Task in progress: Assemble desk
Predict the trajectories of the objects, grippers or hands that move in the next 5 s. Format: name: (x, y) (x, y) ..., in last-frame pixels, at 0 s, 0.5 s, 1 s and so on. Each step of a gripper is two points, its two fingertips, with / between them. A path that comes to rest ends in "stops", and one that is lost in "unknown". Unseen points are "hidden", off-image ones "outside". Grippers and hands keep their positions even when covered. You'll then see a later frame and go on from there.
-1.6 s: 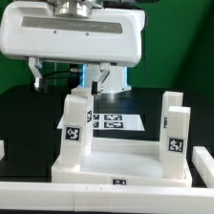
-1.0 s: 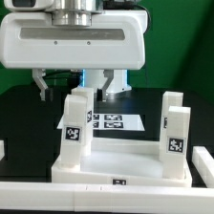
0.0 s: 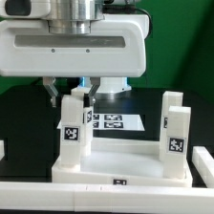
white desk leg: (72, 132) (73, 133) (74, 133) (76, 133) (81, 134) stops
white desk top with three attached legs: (124, 156) (126, 156) (128, 156) (130, 156) stops
gripper: (62, 106)/(83, 106) (63, 106)/(83, 106) (65, 105)/(82, 108) (69, 105)/(81, 110) (75, 106)/(82, 111) (68, 105)/(93, 115) (61, 107)/(99, 113) (58, 109)/(103, 111) (58, 112)/(102, 109) (69, 111)/(89, 110) (70, 111)/(90, 110)

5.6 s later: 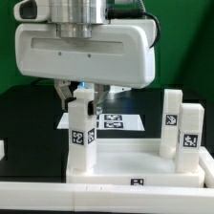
white desk leg: (82, 136) (88, 137) (91, 138) (92, 138) (92, 138) (92, 138) (91, 138) (90, 138) (89, 138) (90, 139) (91, 140)
gripper: (73, 110)/(90, 113) (81, 110)/(93, 114) (87, 111)/(92, 116) (87, 110)/(94, 119) (77, 112)/(103, 122) (70, 114)/(110, 120) (68, 117)/(113, 118) (75, 118)/(103, 117) (79, 117)/(99, 118) (83, 117)/(101, 120) (86, 118)/(97, 122)

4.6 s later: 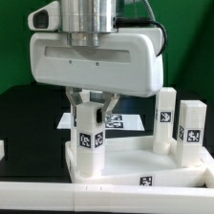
gripper: (83, 118)/(100, 121) (87, 118)/(96, 122) (86, 117)/(97, 124) (79, 116)/(111, 125) (71, 119)/(114, 122) (70, 121)/(115, 120) (70, 122)/(107, 119) (79, 121)/(98, 120) (80, 120)/(100, 122) (84, 120)/(99, 124) (88, 120)/(98, 125)

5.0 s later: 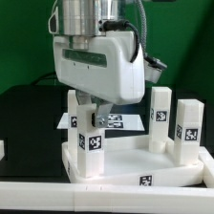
gripper: (88, 120)/(98, 125) (79, 117)/(108, 127) (72, 120)/(114, 125) (69, 122)/(114, 122) (66, 123)/(109, 121) (78, 122)/(98, 121) (77, 121)/(97, 122) (80, 121)/(96, 124) (85, 121)/(95, 125) (75, 119)/(108, 127) (72, 122)/(117, 124)

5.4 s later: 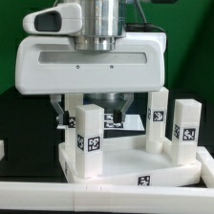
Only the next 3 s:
white desk leg: (89, 141) (89, 141) (88, 141) (86, 141) (84, 140) stops
white desk top with three attached legs: (130, 153) (130, 153) (133, 157) (140, 161) (139, 160) stops
gripper: (68, 124)/(113, 122) (69, 123)/(103, 121) (77, 122)/(96, 121) (77, 121)/(97, 123) (76, 120)/(95, 123) (69, 118)/(98, 125) (73, 103)/(110, 110)

